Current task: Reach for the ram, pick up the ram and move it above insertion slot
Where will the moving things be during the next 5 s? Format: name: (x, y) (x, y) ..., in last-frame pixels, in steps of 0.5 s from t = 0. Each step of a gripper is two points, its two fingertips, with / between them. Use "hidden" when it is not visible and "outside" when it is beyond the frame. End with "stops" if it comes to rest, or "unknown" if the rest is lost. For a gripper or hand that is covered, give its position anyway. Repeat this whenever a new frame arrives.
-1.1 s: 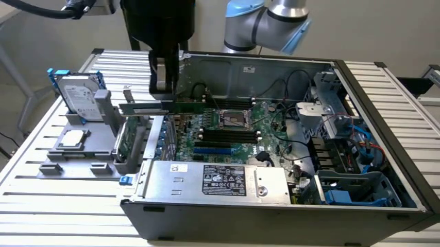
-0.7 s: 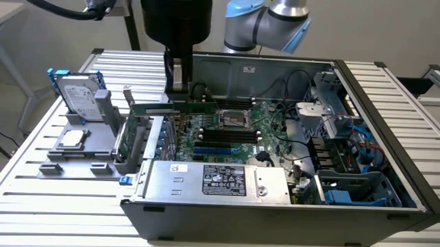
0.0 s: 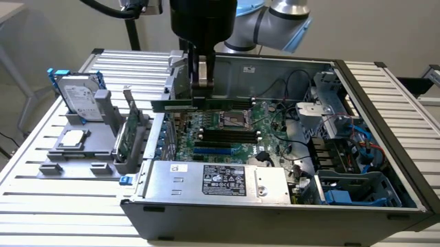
green RAM stick: (192, 105) (201, 100) (208, 96) (213, 93) (219, 90) (224, 90) (227, 91) (228, 91) (229, 89) (229, 88) (229, 85)
gripper: (207, 104)/(208, 105) (215, 99)/(216, 100) (222, 95)/(222, 96) (227, 90)/(227, 91) (231, 88)/(231, 89) (235, 89)/(236, 90) (240, 90)/(240, 91) (240, 89)/(241, 90) (240, 88)/(240, 89) (240, 86)/(240, 87) (239, 84)/(240, 85)

